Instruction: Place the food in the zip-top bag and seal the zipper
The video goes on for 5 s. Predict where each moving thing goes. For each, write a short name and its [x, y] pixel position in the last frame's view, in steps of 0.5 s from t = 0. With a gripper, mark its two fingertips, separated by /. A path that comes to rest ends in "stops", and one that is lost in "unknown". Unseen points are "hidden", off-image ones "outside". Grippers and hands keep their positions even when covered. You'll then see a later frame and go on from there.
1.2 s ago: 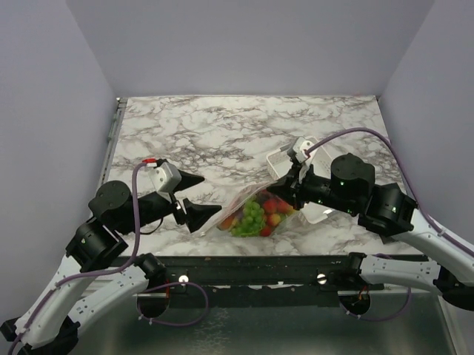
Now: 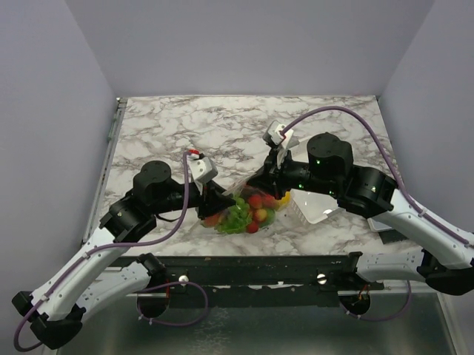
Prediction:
clear polka-dot zip-top bag of food: [247, 209] [244, 204] [231, 186] [220, 171] [212, 166] [220, 170] [229, 190] stops
robot's left gripper: [234, 196]/[236, 201] [235, 192]/[235, 192] [222, 174]/[222, 174] [213, 154]/[213, 154] [216, 150]/[216, 150] [245, 169]/[250, 174] [245, 178]/[263, 191] [239, 170]/[263, 183] [217, 159]/[243, 168] [180, 152]/[208, 153] [169, 157]/[198, 157]
robot's right gripper: [247, 181]/[247, 181] [251, 184]/[251, 183] [268, 176]/[279, 163] [269, 183]/[281, 170] [273, 186]/[286, 172] [275, 189]/[290, 173] [283, 186]/[304, 172] [283, 184]/[307, 173] [276, 178]/[302, 169] [294, 158]/[319, 156] [297, 166]/[319, 162]

